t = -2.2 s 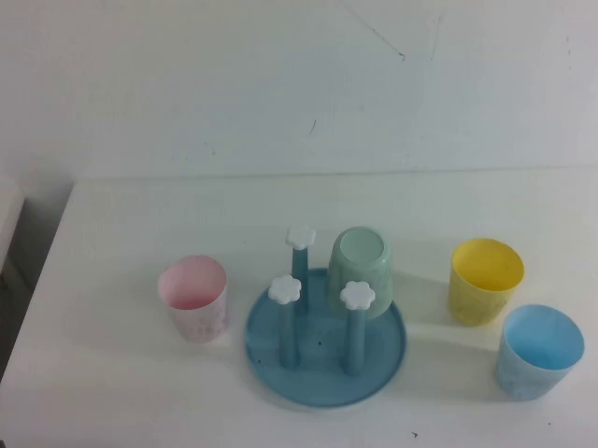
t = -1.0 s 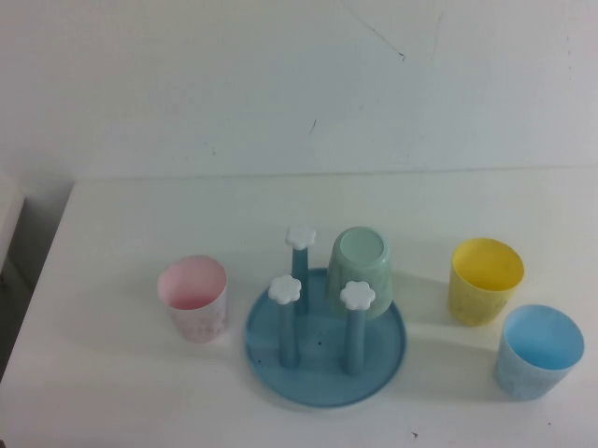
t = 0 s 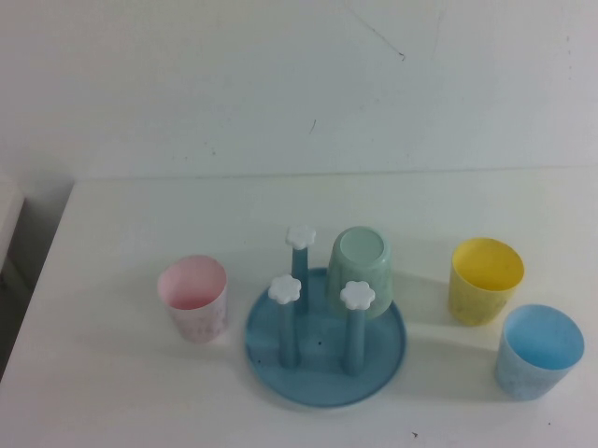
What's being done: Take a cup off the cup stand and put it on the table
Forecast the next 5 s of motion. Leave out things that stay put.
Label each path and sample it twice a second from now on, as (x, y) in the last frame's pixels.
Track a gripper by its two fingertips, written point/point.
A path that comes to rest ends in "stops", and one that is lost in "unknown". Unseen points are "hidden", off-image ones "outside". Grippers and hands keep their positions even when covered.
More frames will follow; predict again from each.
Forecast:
green cup: (360, 273) (360, 273) (360, 273) (360, 273) (360, 273) (360, 273) (368, 256) (383, 228) (444, 221) (517, 220) (567, 205)
robot's left gripper: outside outside (107, 273)/(107, 273) (326, 249)/(326, 249) (367, 211)/(396, 227) (346, 217)/(401, 254) (338, 243)/(386, 276) (353, 213)/(396, 239) (469, 124)/(531, 136) (555, 119)/outside (520, 191)/(588, 191)

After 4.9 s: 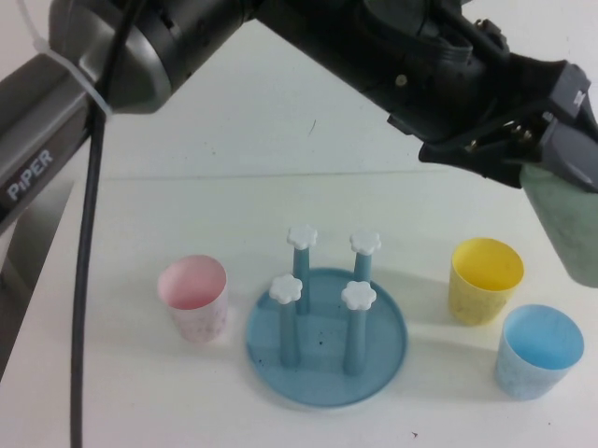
green cup: (576, 218) (534, 152) (534, 152) hidden hidden hidden (591, 247) (439, 318) (273, 379) (221, 399) (223, 407)
robot's left gripper: (533, 177)/outside (471, 135)/(535, 123) (471, 131)/(534, 119) outside outside (476, 162)/(549, 203) (289, 127)/(289, 128) (140, 392)/(140, 392) (64, 396)/(65, 396) (64, 412)/(64, 412) (65, 408)/(65, 408)
robot's right gripper: outside outside outside outside outside outside outside (453, 339)/(454, 336) (243, 428)/(244, 425) (216, 433)/(217, 431) outside/(226, 414)

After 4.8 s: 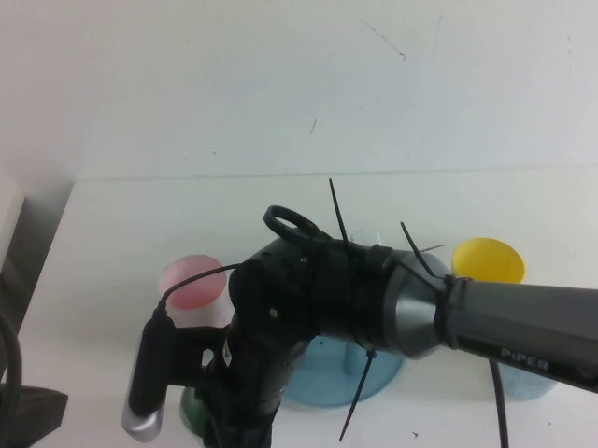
robot's left gripper: (65, 411)/(65, 411) (70, 391)/(70, 391) (71, 326)/(71, 326) (61, 403)/(61, 403) (58, 421)/(58, 421) (47, 438)/(47, 438) outside outside outside outside outside
robot's right gripper: outside/(223, 423) (209, 369)/(211, 346) (415, 206)/(415, 205) outside outside outside stops

